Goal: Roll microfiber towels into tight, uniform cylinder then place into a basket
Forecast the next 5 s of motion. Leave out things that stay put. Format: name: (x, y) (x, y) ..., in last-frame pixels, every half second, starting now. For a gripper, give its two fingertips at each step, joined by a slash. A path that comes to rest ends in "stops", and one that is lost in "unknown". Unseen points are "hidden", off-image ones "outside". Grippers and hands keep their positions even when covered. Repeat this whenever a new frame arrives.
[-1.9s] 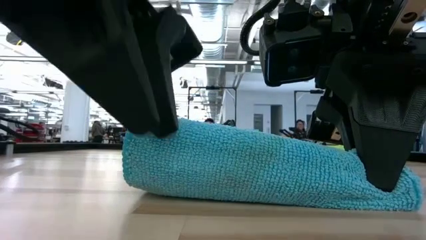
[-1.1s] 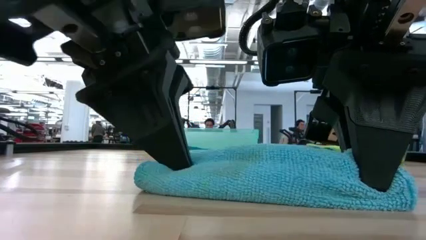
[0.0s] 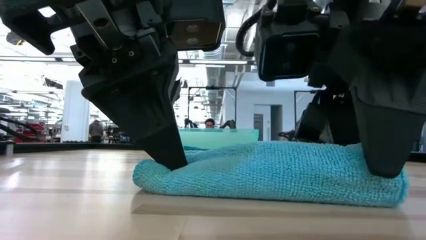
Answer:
blue microfiber towel: (274, 173) (271, 166) (267, 165) (263, 167) (258, 169) (260, 167) (263, 164) (253, 167) (248, 169) stops
left gripper: (174, 169)/(184, 166) (175, 169)/(184, 166) (176, 169)/(185, 166) (177, 169)/(186, 166) (178, 169)/(186, 165) (178, 169)/(187, 165) (178, 169)/(187, 165) (178, 169)/(187, 165) (178, 169)/(187, 165) (180, 173)/(190, 168) (200, 174)/(210, 168)
right gripper: (385, 177)/(300, 157) (382, 104)/(331, 100) (376, 98)/(341, 96) (368, 136)/(338, 128) (360, 174)/(334, 160) (367, 148)/(337, 140) (373, 122)/(341, 120) (323, 166)/(307, 159) (315, 177)/(299, 167) stops

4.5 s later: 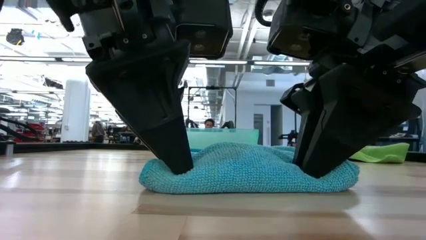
blue microfiber towel: (248, 169) (248, 169) (247, 168) (246, 168) (247, 168) (246, 168) (244, 167) (244, 167) (240, 166) (236, 165) (235, 165)
left gripper: (180, 173)/(190, 168) (200, 174)/(210, 168) (221, 174)/(230, 168) (242, 175)/(250, 169) (241, 177)/(249, 171) (241, 179)/(248, 173) (240, 180)/(247, 174) (240, 180)/(247, 174) (219, 164)/(227, 156) (199, 148)/(208, 138) (185, 144)/(194, 132)
right gripper: (315, 177)/(299, 167) (315, 177)/(299, 167) (315, 177)/(299, 167) (315, 177)/(299, 167) (317, 179)/(300, 167) (339, 147)/(319, 138) (391, 65)/(366, 66) (358, 133)/(322, 118) (339, 150)/(314, 136) (321, 168)/(306, 154) (311, 179)/(302, 165)

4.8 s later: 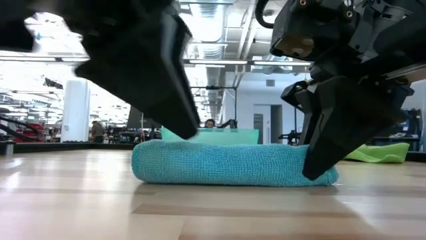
blue microfiber towel: (234, 164) (237, 165) (241, 167) (244, 168) (257, 168) (269, 168) (275, 169) (282, 170) (292, 171) (304, 172) (306, 173)
left gripper: (187, 138)/(196, 127) (181, 154)/(190, 140) (175, 169)/(183, 154) (170, 185)/(177, 167) (163, 170)/(170, 159) (160, 158)/(165, 152) (169, 159)/(170, 152) (178, 159)/(175, 153) (143, 124)/(156, 129) (98, 80)/(131, 99) (135, 77)/(192, 116)
right gripper: (310, 179)/(301, 165) (314, 180)/(304, 165) (319, 181)/(308, 166) (324, 183)/(311, 167) (369, 172)/(345, 159) (404, 164)/(372, 154) (399, 169)/(371, 158) (394, 173)/(370, 162) (406, 180)/(391, 167) (423, 188)/(417, 173) (425, 190)/(423, 175)

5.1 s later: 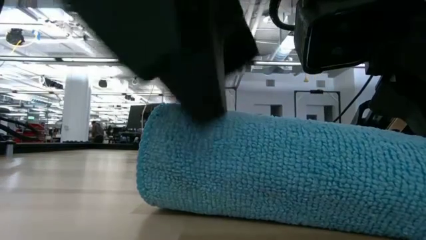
blue microfiber towel: (306, 173) (308, 174) (320, 178) (315, 173) (315, 175) (318, 178) (317, 179) (316, 179) (319, 172) (322, 163) (317, 160)
left gripper: (146, 78)/(209, 121) (182, 157)/(221, 165) (213, 171)/(235, 167) (217, 130)/(232, 123) (215, 126)/(231, 119) (212, 135)/(231, 129) (210, 152)/(225, 147) (209, 169)/(219, 164) (221, 170)/(219, 169) (235, 167)/(220, 170) (244, 165)/(225, 168)
right gripper: (425, 190)/(423, 175) (425, 190)/(423, 175) (425, 190)/(420, 175) (425, 190)/(419, 175) (425, 190)/(419, 175) (425, 190)/(419, 175) (425, 184)/(391, 170) (425, 178)/(362, 164) (406, 132)/(357, 125) (381, 75)/(358, 78) (374, 106)/(363, 101)

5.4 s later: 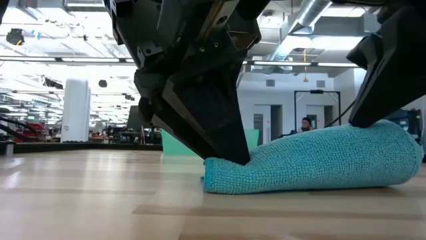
blue microfiber towel: (316, 161) (310, 164) (309, 166) (306, 163) (304, 160) (302, 162) (295, 163) (290, 163) (288, 162) stops
left gripper: (245, 164)/(226, 168) (246, 163)/(226, 167) (248, 162)/(229, 165) (252, 115)/(237, 121) (290, 106)/(274, 113) (301, 147)/(291, 146) (285, 169)/(282, 163) (280, 170)/(277, 164) stops
right gripper: (362, 127)/(351, 123) (352, 138)/(340, 135) (355, 152)/(342, 146) (357, 157)/(344, 150) (357, 157)/(344, 150) (354, 157)/(342, 150) (348, 157)/(336, 151) (360, 114)/(350, 109) (376, 89)/(359, 84) (375, 126)/(346, 112) (355, 179)/(326, 151)

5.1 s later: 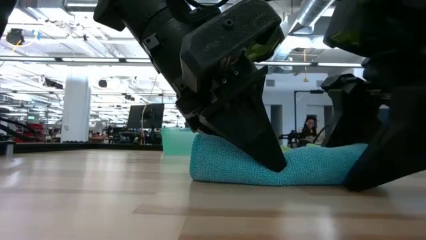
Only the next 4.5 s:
blue microfiber towel: (285, 163) (276, 162) (276, 161) (274, 161) (274, 161) (275, 162) (277, 162) (271, 154) (253, 135) (230, 115)
left gripper: (280, 171)/(277, 164) (246, 158)/(251, 151) (200, 132)/(212, 119) (201, 134)/(212, 118) (212, 151)/(223, 133) (201, 174)/(214, 159) (208, 174)/(215, 163) (208, 164)/(213, 153) (199, 133)/(203, 123) (192, 101)/(196, 93)
right gripper: (351, 189)/(322, 159) (323, 179)/(313, 161) (322, 179)/(311, 161) (320, 179)/(310, 162) (319, 179)/(310, 162) (319, 179)/(310, 162) (317, 179)/(309, 163) (306, 169)/(301, 154) (284, 146)/(283, 132) (252, 126)/(255, 114)

